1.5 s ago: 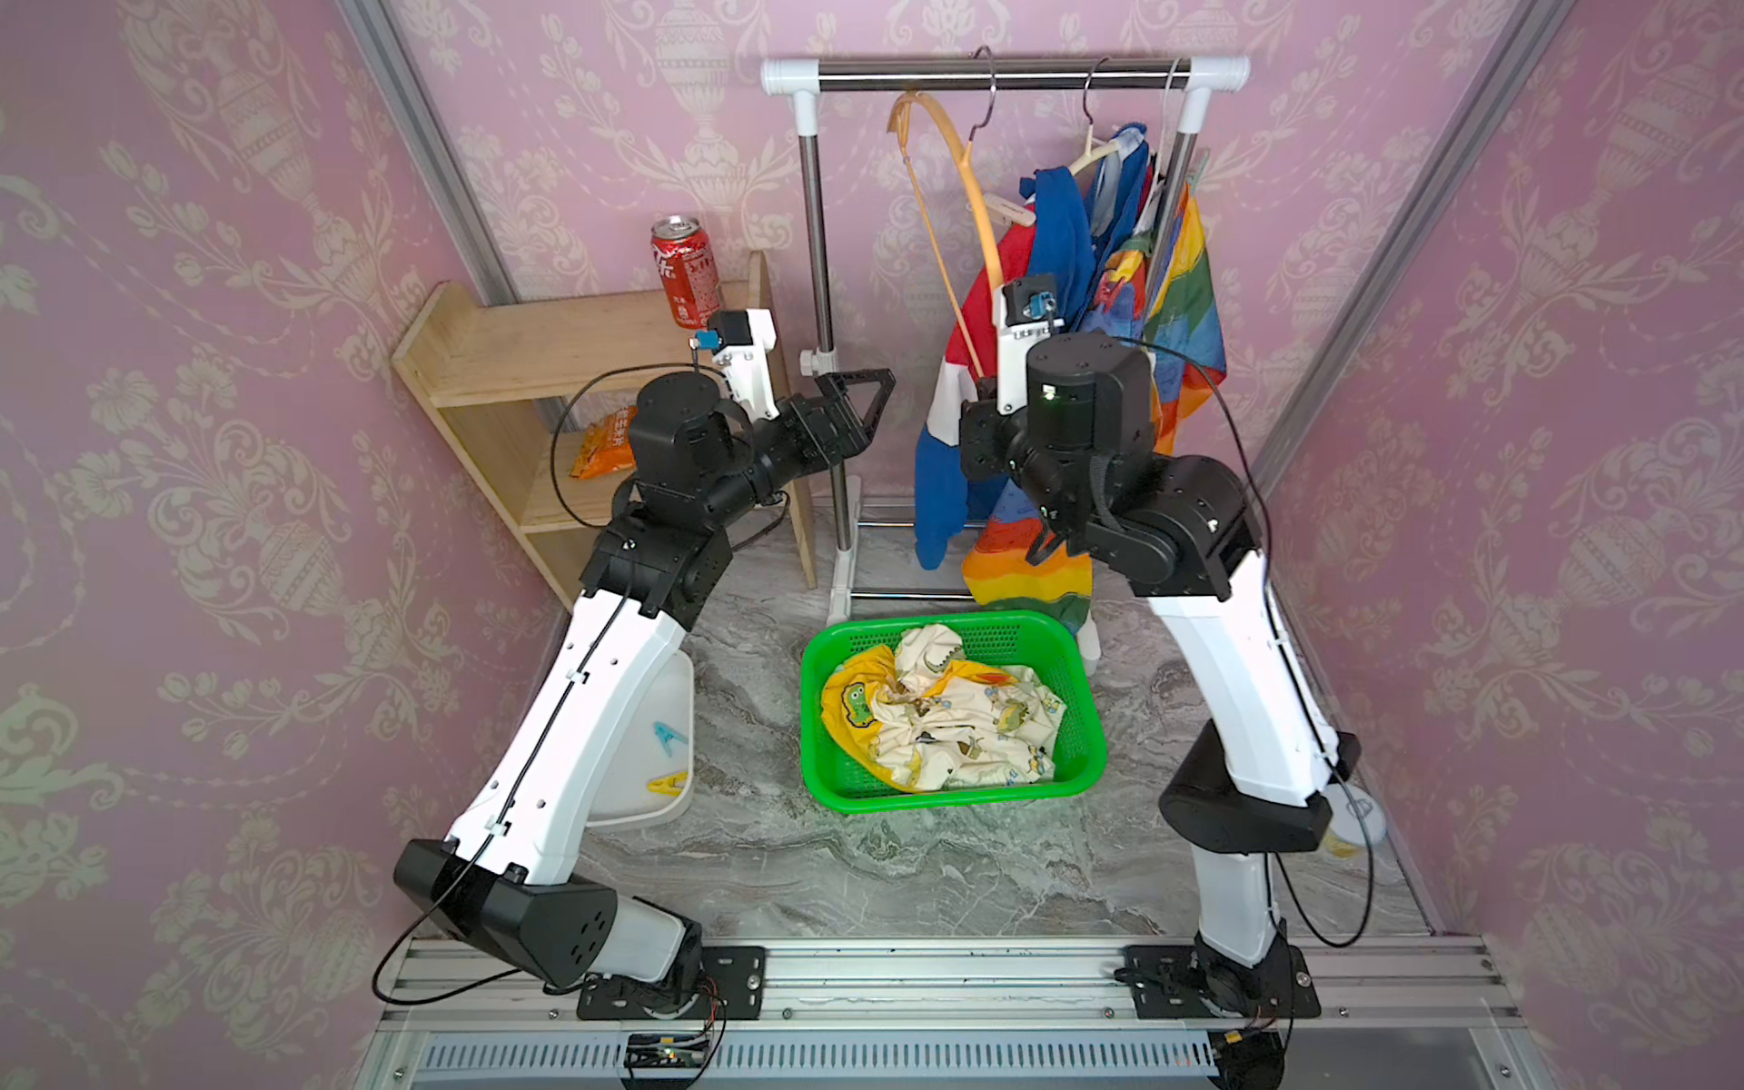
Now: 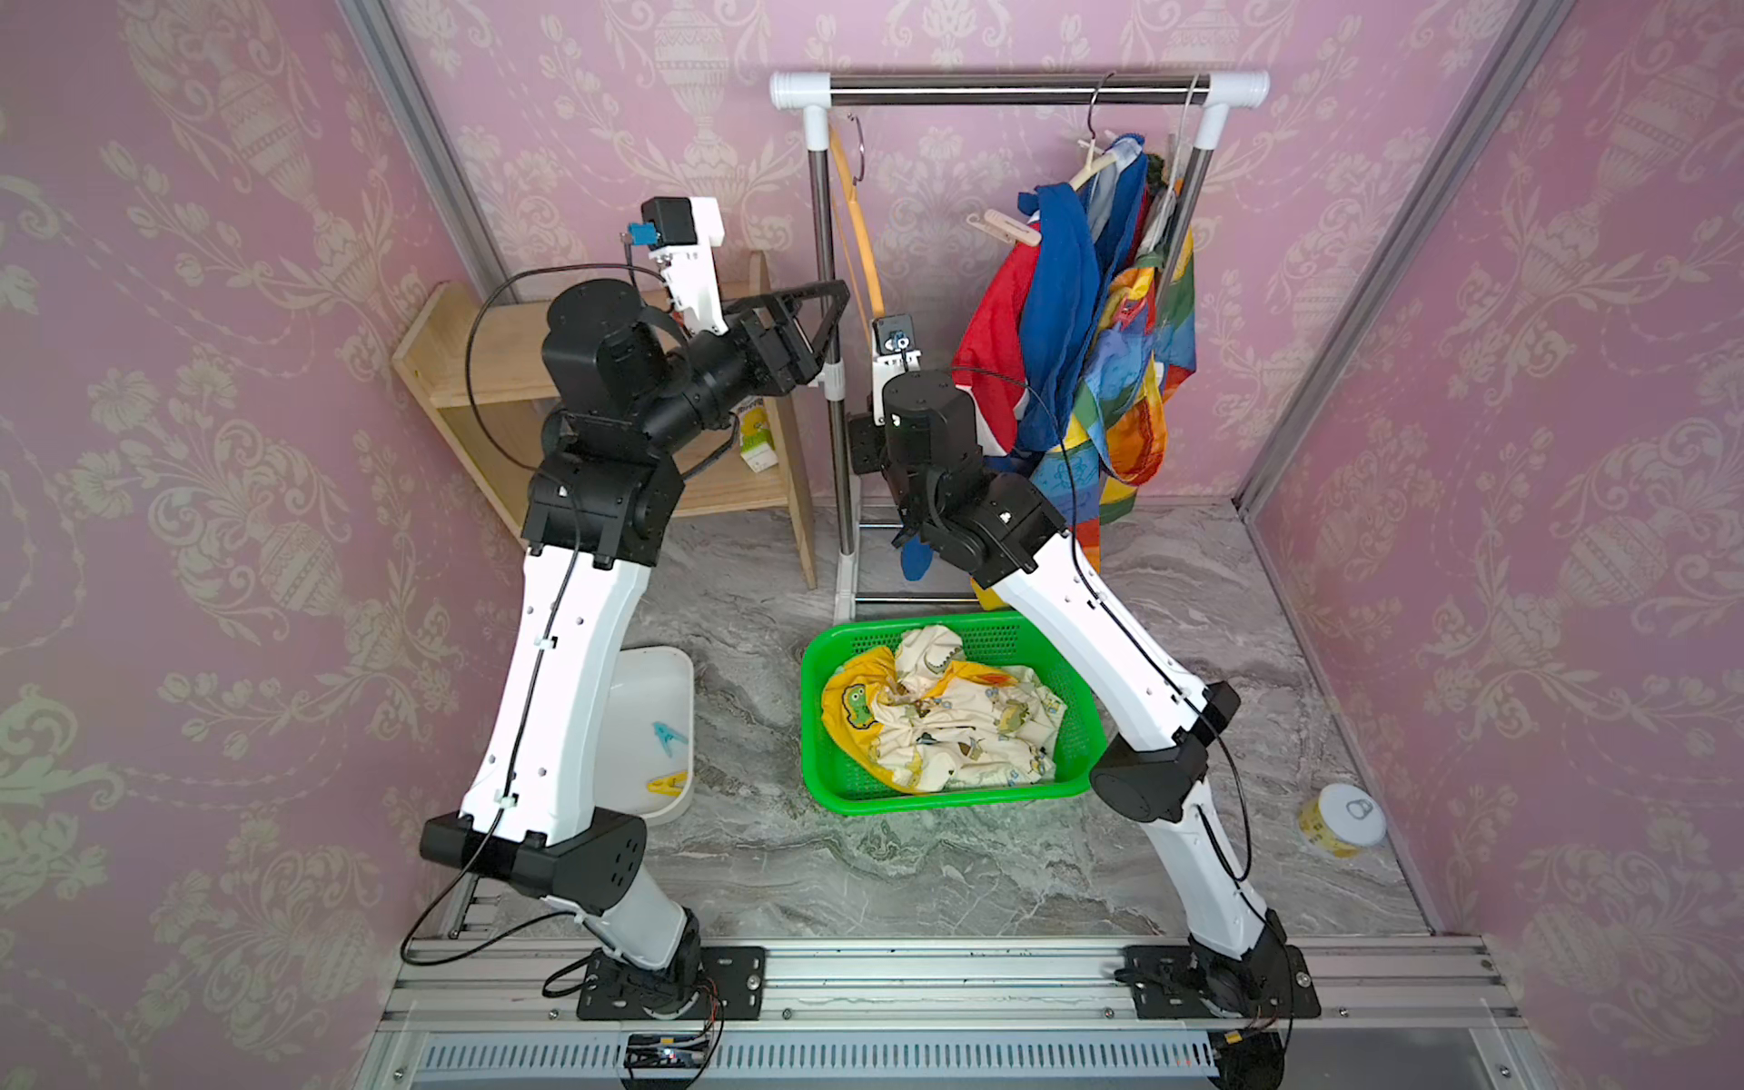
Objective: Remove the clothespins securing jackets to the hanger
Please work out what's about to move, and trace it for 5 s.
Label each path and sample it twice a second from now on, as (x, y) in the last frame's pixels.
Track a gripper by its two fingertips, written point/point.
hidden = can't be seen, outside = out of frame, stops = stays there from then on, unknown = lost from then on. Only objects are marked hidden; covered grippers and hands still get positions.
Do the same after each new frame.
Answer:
orange hanger: (864, 248) (867, 243) (870, 238) (872, 235) (875, 238) (881, 243) (886, 249) (883, 236) (872, 232) (876, 216) (875, 182)
robot's left gripper: (796, 298)/(842, 290) (863, 314)/(885, 290) (860, 282)/(871, 259) (896, 279)/(907, 260) (916, 261)/(917, 260) (920, 263)/(921, 261) (913, 251)/(914, 248) (909, 235)/(910, 232) (906, 244)/(911, 226) (932, 286)/(959, 253) (931, 273)/(943, 262)
robot's right gripper: (880, 385)/(887, 383) (896, 383)/(904, 381) (909, 375)/(917, 373) (904, 377)/(912, 375) (906, 375)/(914, 372) (884, 379)/(950, 362) (932, 404)/(979, 392) (928, 372)/(951, 367) (927, 371)/(936, 368) (936, 363)/(944, 361) (928, 342)/(937, 341)

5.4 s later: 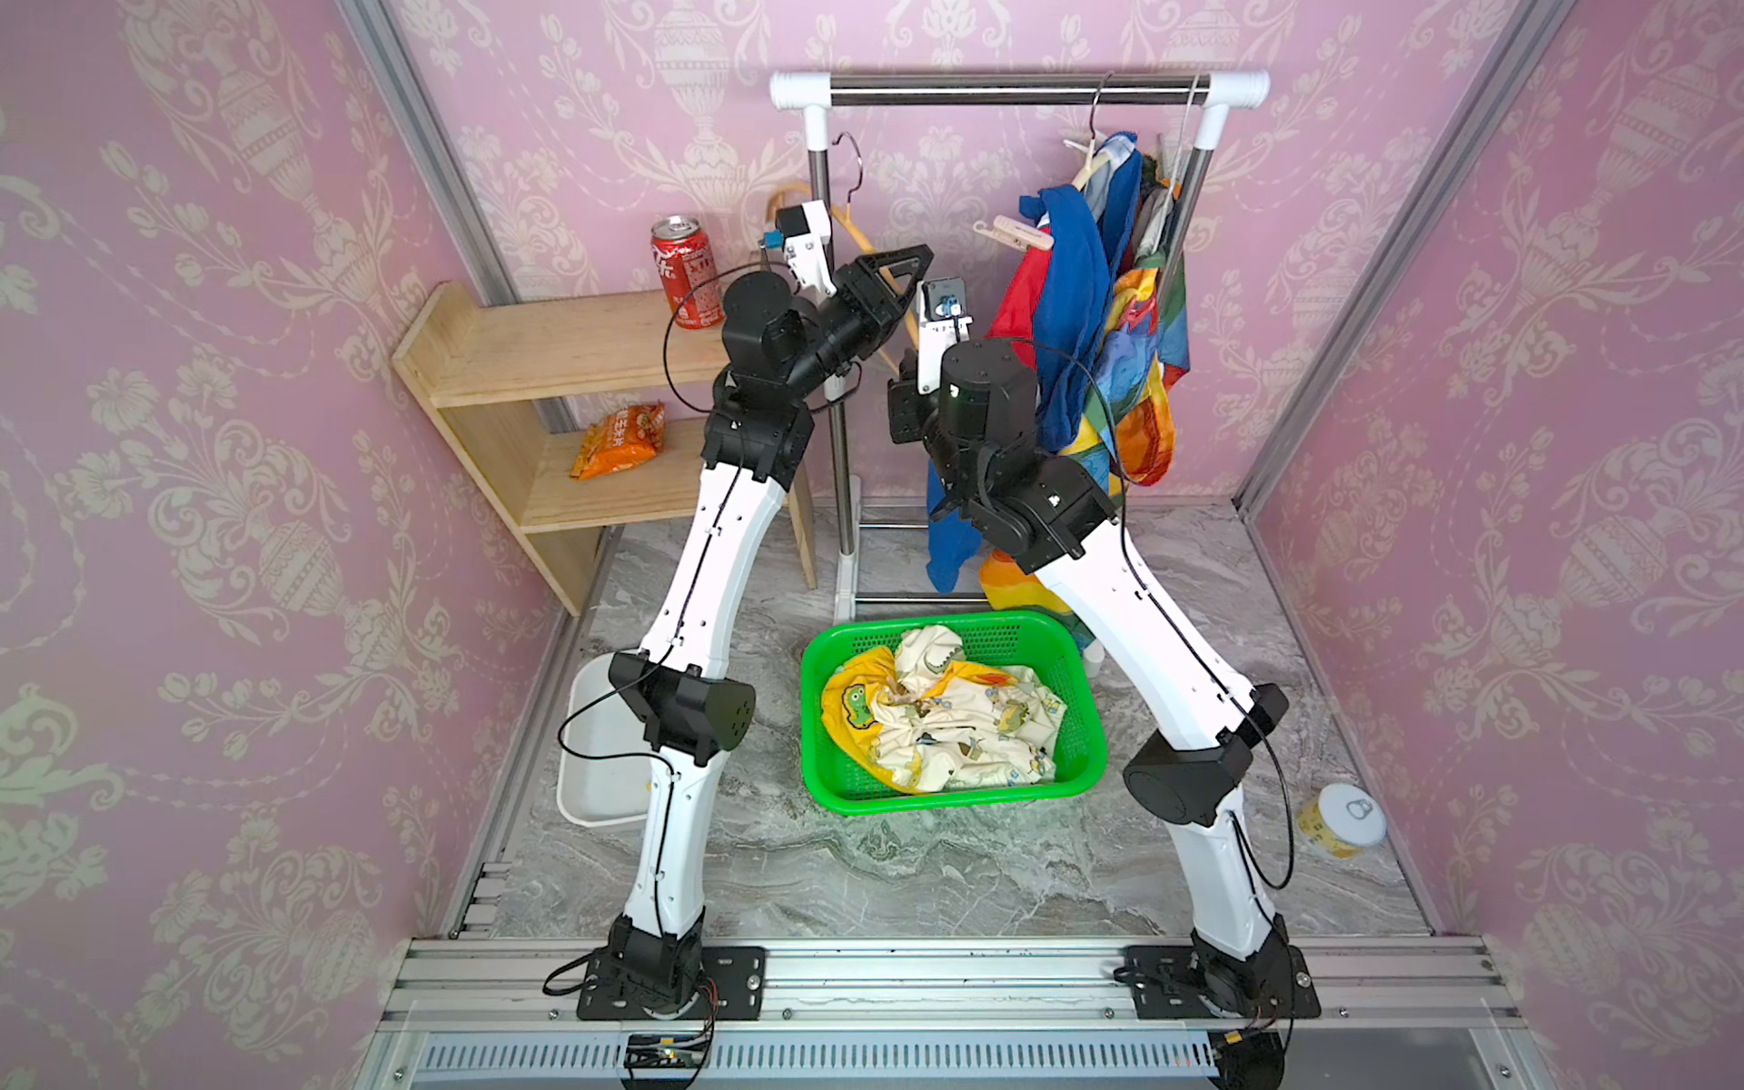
orange hanger: (850, 267) (854, 259) (896, 245) (917, 238) (917, 201) (899, 186) (895, 193) (898, 209) (902, 229) (907, 239) (922, 247)
pink clothespin: (1014, 234) (1014, 234) (1014, 234) (1012, 233) (1011, 232) (1011, 232) (1007, 232) (1007, 233) (1020, 239) (1048, 249) (1052, 246)
white clothespin: (1082, 144) (1082, 144) (1082, 144) (1082, 144) (1082, 144) (1082, 144) (1082, 143) (1085, 140) (1081, 141) (1067, 142) (1046, 146)
robot's left gripper: (918, 262)/(925, 248) (906, 245)/(910, 235) (964, 268)/(970, 258) (970, 247)/(977, 239) (994, 231)/(1000, 225) (943, 203)/(951, 196) (927, 211)/(935, 202) (929, 228)/(938, 218) (954, 262)/(986, 234) (900, 308)/(981, 286) (804, 412)/(896, 414)
robot's right gripper: (908, 352)/(933, 348) (910, 366)/(917, 364) (947, 379)/(956, 377) (950, 357)/(959, 355) (963, 350)/(972, 349) (932, 316)/(941, 314) (945, 312)/(954, 311) (941, 327)/(949, 327) (945, 345)/(957, 343) (936, 390)/(1025, 375) (1026, 440)/(1116, 438)

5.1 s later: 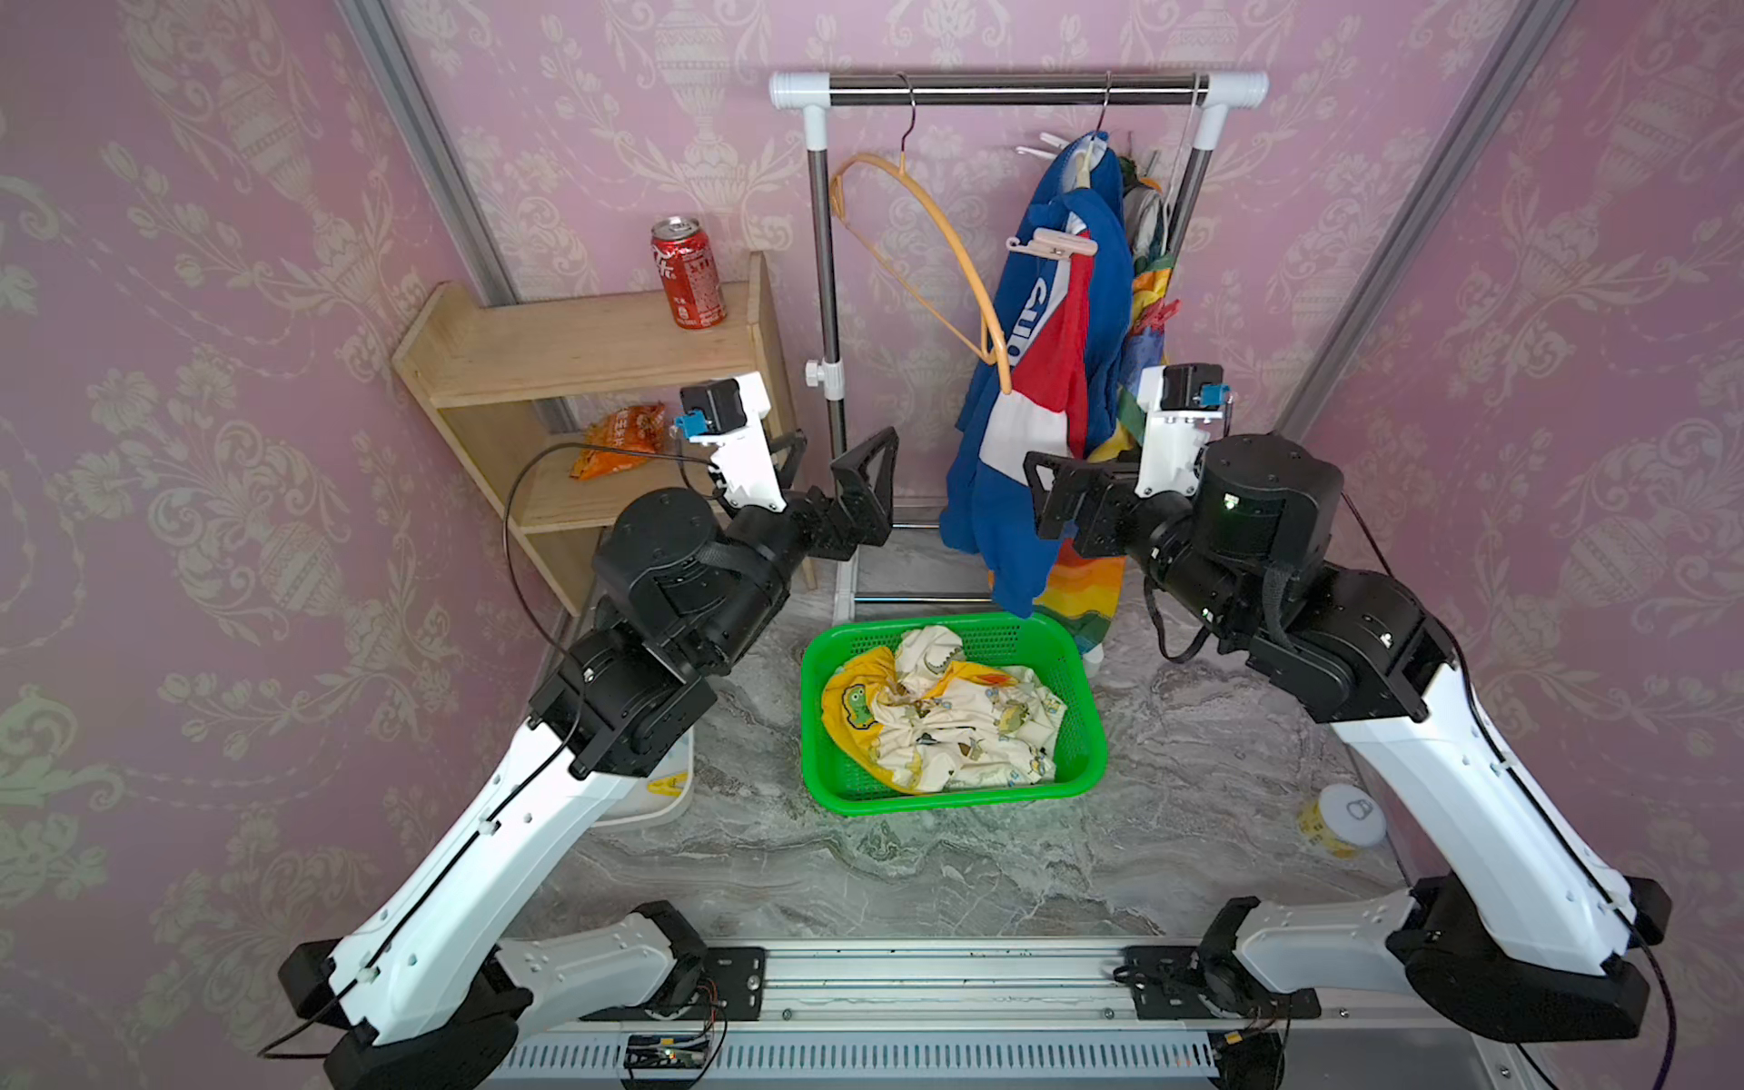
blue, red and white jacket: (1038, 381) (1038, 377) (1041, 379) (1038, 379) (1040, 379) (1044, 376) (1012, 364) (1010, 406) (1099, 517) (1135, 598) (1099, 613)
pale wooden hanger: (1087, 193) (1085, 193) (1085, 193) (1083, 193) (1092, 192) (1094, 185) (1029, 171) (1027, 198) (1109, 309) (1121, 402) (1062, 429)
pink clothespin: (1052, 245) (1042, 243) (1036, 243) (1029, 241) (1039, 243) (1044, 248) (995, 250) (1016, 290) (1135, 417) (1164, 507) (1094, 520)
white clothespin: (1044, 147) (1052, 145) (1057, 142) (1061, 140) (1068, 138) (1070, 130) (997, 115) (975, 147) (1023, 258) (1028, 357) (989, 392)
rainbow jacket: (1112, 417) (1112, 417) (1107, 417) (1106, 417) (1106, 419) (1106, 422) (1106, 418) (1105, 410) (1099, 384) (1100, 366) (1107, 362)
robot's left gripper: (807, 436)/(896, 436) (866, 548)/(932, 541) (888, 474)/(949, 479) (837, 485)/(911, 494) (823, 498)/(897, 505) (815, 498)/(889, 502) (817, 511)/(887, 511) (802, 513)/(874, 511) (808, 474)/(878, 471) (924, 468)/(954, 463) (1004, 523)/(1038, 504)
robot's right gripper: (1027, 458)/(1114, 457) (974, 560)/(1047, 580) (1005, 423)/(1079, 444) (1013, 334)/(1076, 347) (1025, 282)/(1085, 303) (1069, 267)/(1077, 271) (1011, 267)/(1021, 267) (1035, 286)/(1046, 285) (1143, 417)/(1154, 414) (1206, 526)/(1216, 522) (1116, 530)/(1124, 526)

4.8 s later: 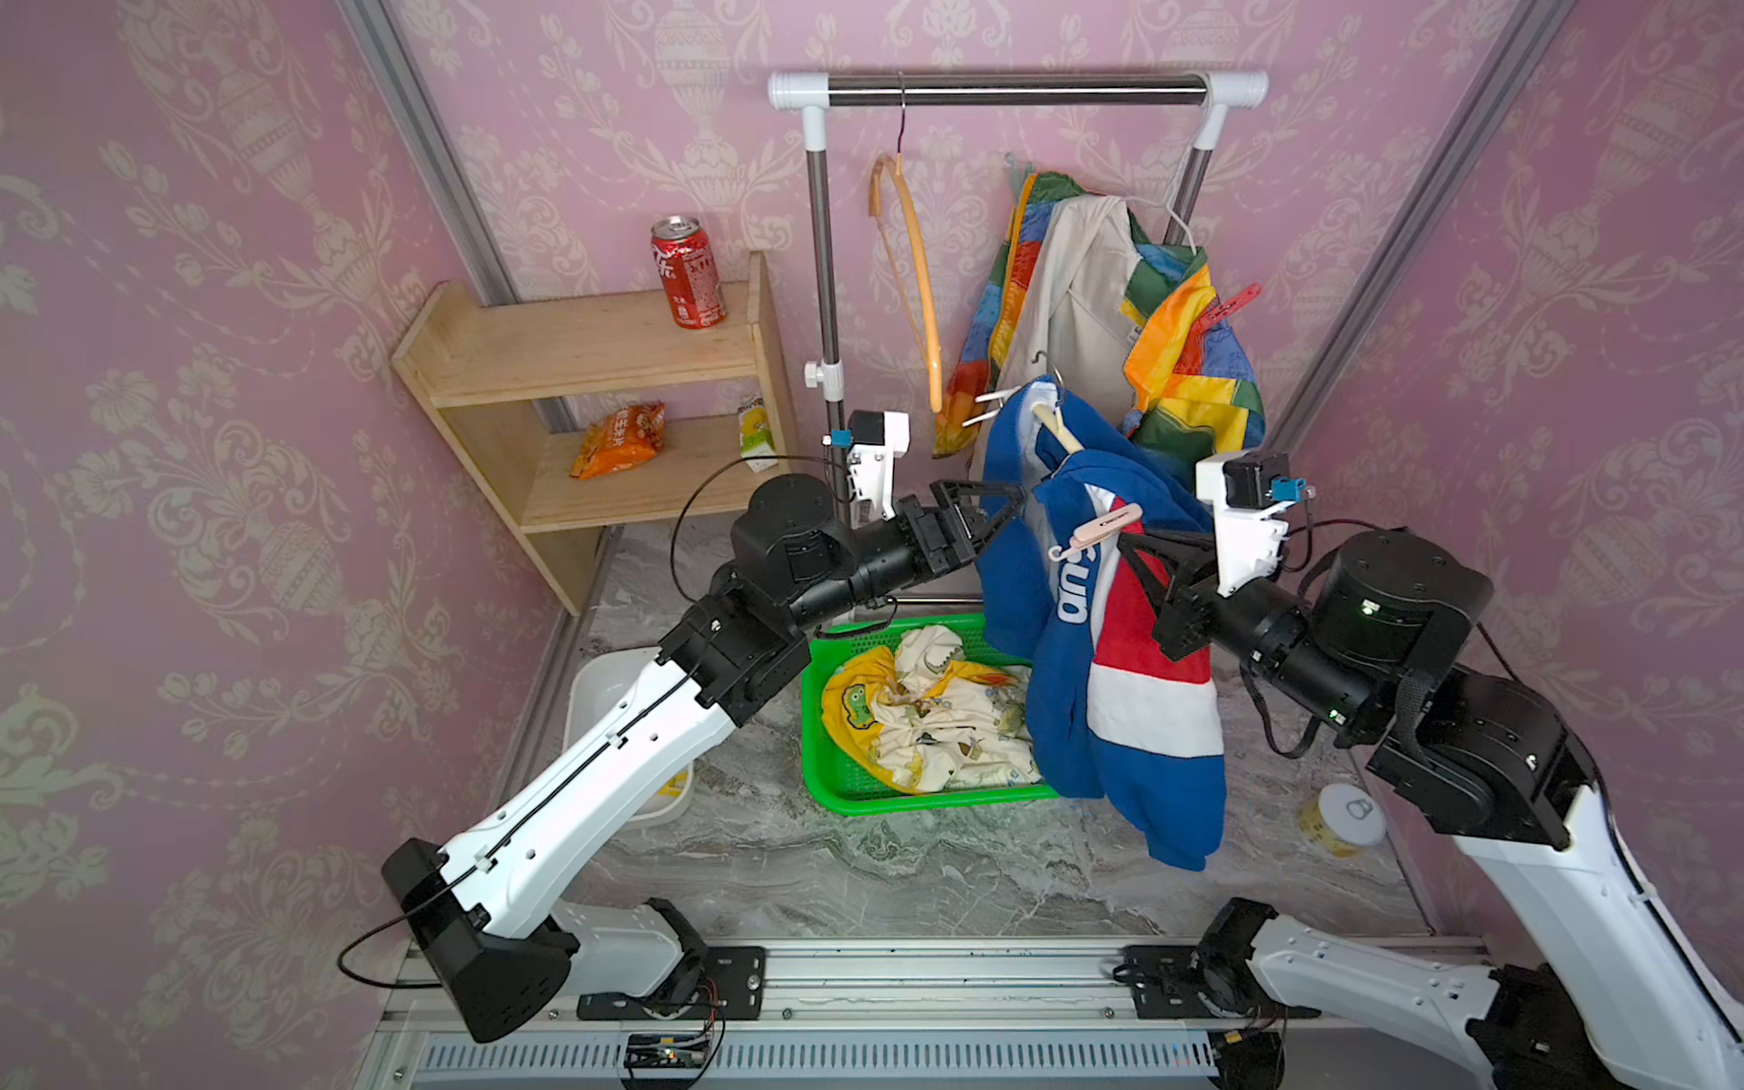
blue, red and white jacket: (1109, 621) (1085, 599) (1063, 599) (1062, 599) (1060, 597) (1063, 592) (1074, 583) (1085, 574) (1081, 573) stops
pale wooden hanger: (1065, 441) (1057, 411) (1027, 420) (1023, 420) (1022, 416) (1028, 409) (1051, 399) (1075, 389) (1065, 392) (1046, 398) (1040, 389)
pink clothespin: (1098, 529) (1087, 507) (1055, 504) (1045, 503) (1045, 500) (1008, 514) (866, 571) (723, 629) hidden hidden hidden
white clothespin: (992, 406) (984, 371) (962, 379) (961, 379) (959, 377) (966, 370) (990, 359) (1014, 348) (1002, 353) (981, 362) (976, 357)
robot's left gripper: (986, 513)/(1022, 493) (1006, 526)/(1039, 505) (1030, 526)/(1061, 504) (1048, 508)/(1072, 491) (1051, 512)/(1073, 497) (1039, 501)/(1045, 498) (1032, 506)/(1039, 503) (763, 612)/(771, 608) (611, 733)/(621, 726) (633, 749)/(639, 741) (613, 754)/(659, 698)
robot's right gripper: (1122, 536)/(1131, 532) (1109, 514)/(1117, 511) (1073, 511)/(1082, 507) (1067, 511)/(1076, 508) (1066, 509)/(1074, 505) (1070, 507)/(1078, 503) (1077, 503)/(1086, 500) (1108, 486)/(1118, 483) (1085, 481)/(1094, 478) stops

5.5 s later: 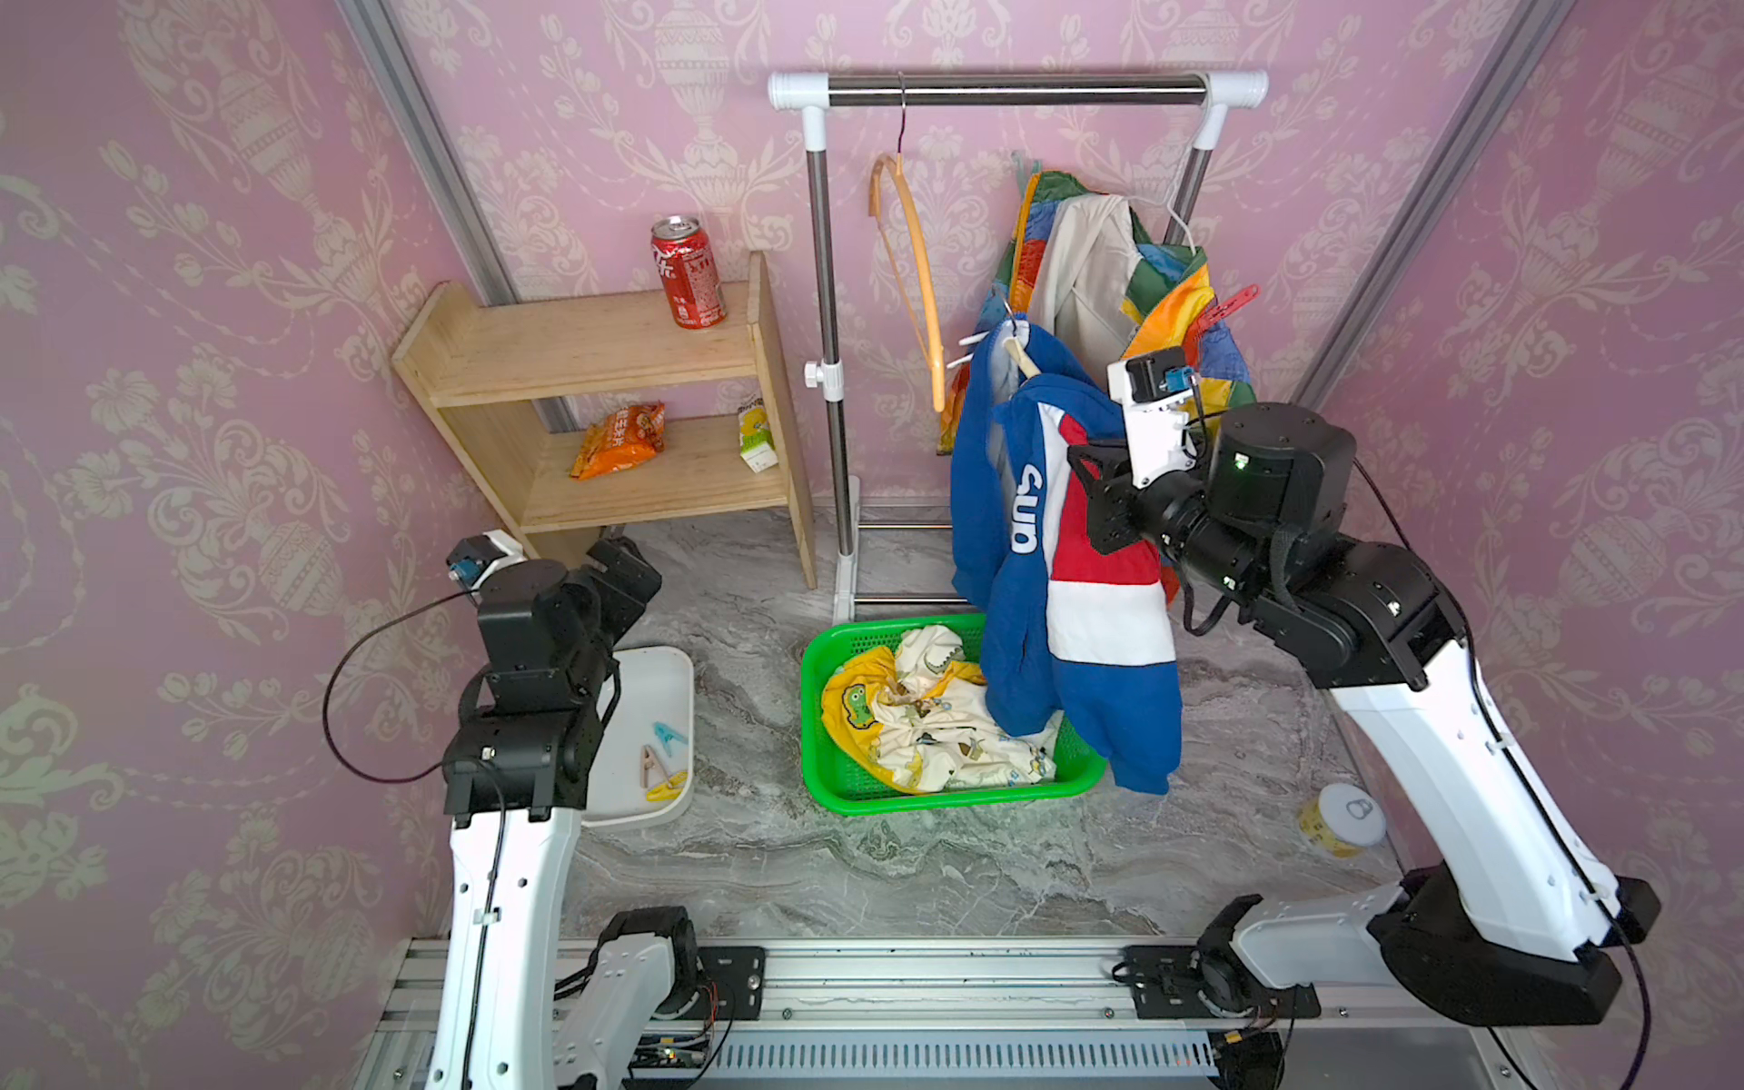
blue, red and white jacket: (1068, 553) (1081, 537) (1085, 536) (1092, 565) (1101, 601) (1104, 631) (1082, 637) (1079, 643) (1063, 643) (1046, 632) (1046, 631)
pale wooden hanger: (1030, 373) (1057, 358) (1058, 359) (1050, 389) (1040, 426) (1031, 463) (1025, 498) (1017, 505) (981, 507) (967, 499) (969, 493)
white clothespin: (967, 349) (1001, 347) (1002, 355) (982, 383) (959, 415) (939, 449) (932, 482) (926, 492) (894, 501) (880, 493) (879, 487)
robot's left gripper: (576, 604)/(629, 544) (516, 501)/(537, 441) (446, 431)/(450, 371) (549, 445)/(533, 387) (824, 485)/(816, 437) (928, 490)/(913, 446) (922, 474)/(899, 430) (926, 490)/(907, 443) (909, 502)/(891, 454) (904, 493)/(887, 458) (892, 487)/(878, 461)
robot's right gripper: (1073, 450)/(1082, 447) (1086, 423)/(1095, 420) (1098, 415)/(1107, 413) (1062, 420)/(1071, 417) (1120, 477)/(1128, 473) (1114, 551)/(1120, 545) (1113, 574)/(1119, 568) (1109, 579)/(1115, 573) (1076, 577)/(1082, 570) (1055, 563)/(1060, 556) (1059, 560)/(1064, 553)

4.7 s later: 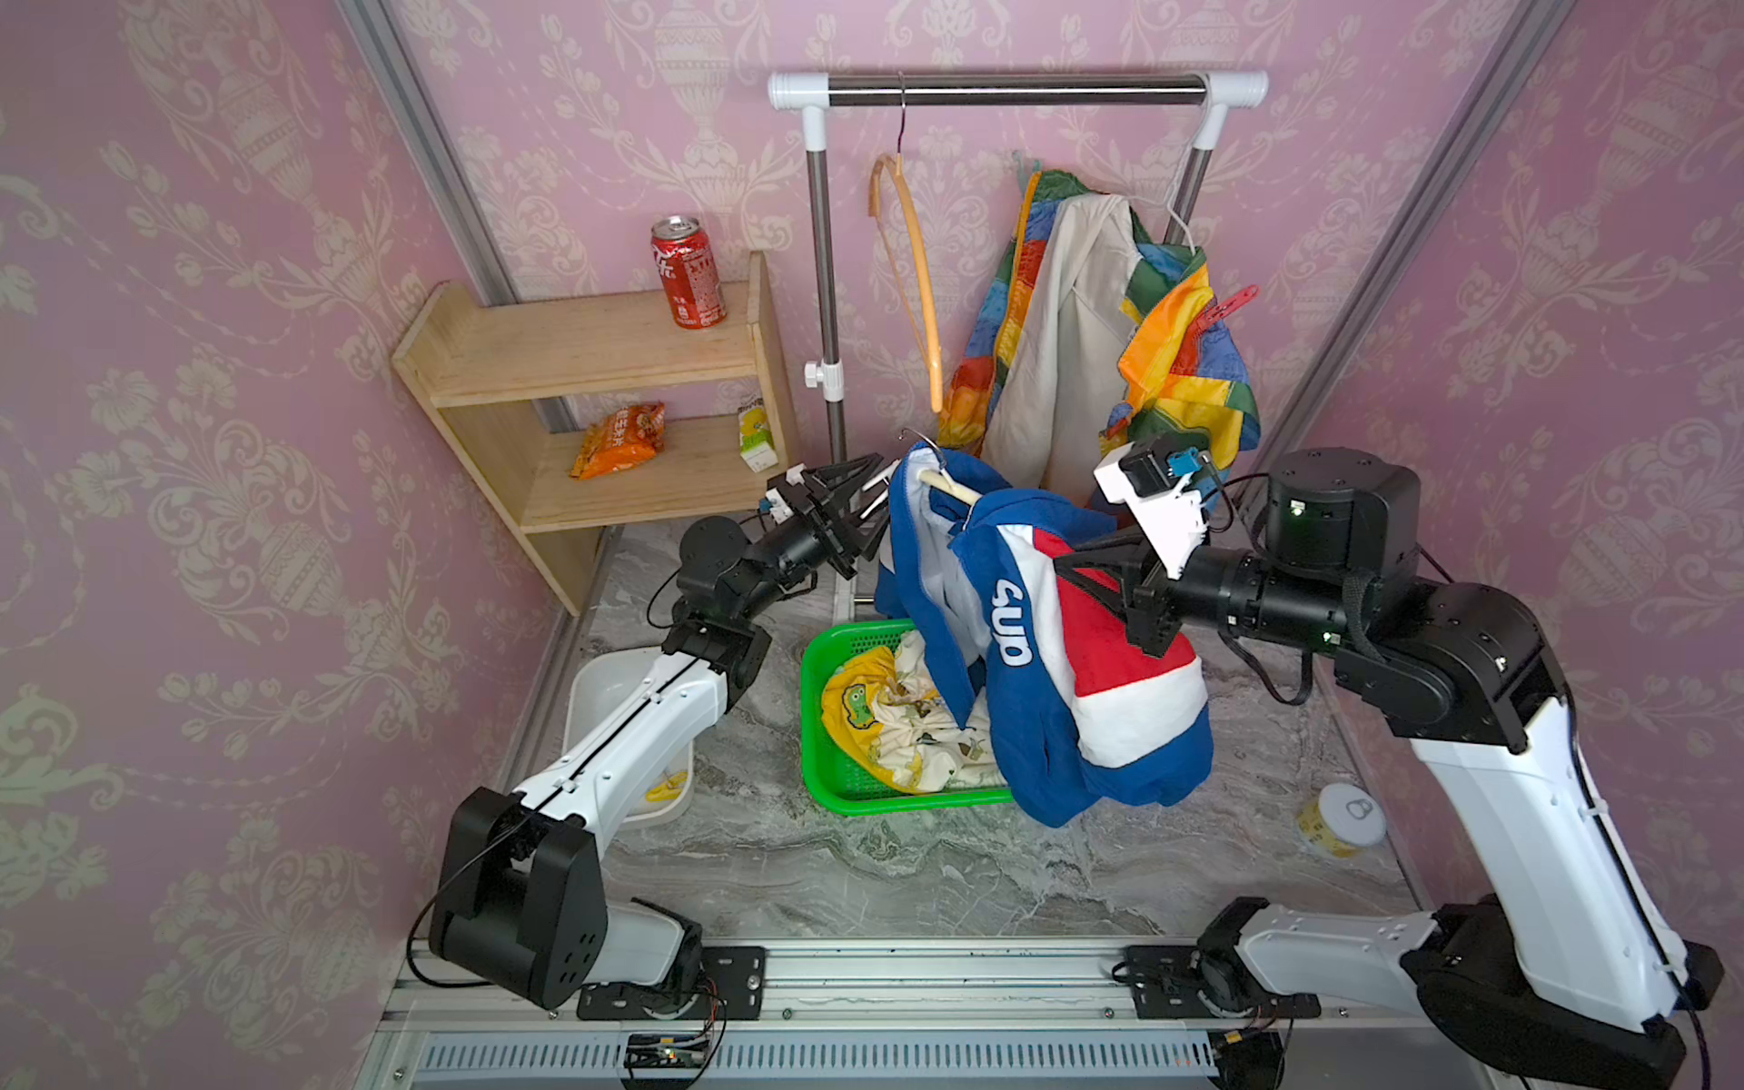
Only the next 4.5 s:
blue, red and white jacket: (1046, 632) (1046, 629) (1046, 629) (1037, 626) (1035, 617) (1032, 619) (1021, 628) (1010, 637) stops
pale wooden hanger: (967, 496) (970, 490) (970, 490) (960, 486) (955, 468) (947, 468) (930, 485) (914, 503) stops
white clothespin: (877, 490) (880, 485) (880, 485) (877, 485) (886, 474) (883, 477) (865, 495) (847, 513) stops
robot's left gripper: (898, 493)/(879, 456) (891, 484)/(880, 464) (889, 479)/(882, 466) (862, 492)/(856, 478) (798, 529)/(797, 528) (785, 521)/(832, 503) (785, 551)/(832, 586) (795, 534)/(832, 571) (800, 530)/(834, 565) (816, 534)/(829, 548)
robot's right gripper: (1057, 561)/(1062, 554) (1056, 561)/(1061, 553) (1054, 560)/(1060, 553) (1042, 554)/(1048, 546) (1041, 515)/(1048, 509) (1022, 514)/(1027, 508) (999, 529)/(1004, 526) (992, 543)/(997, 540) stops

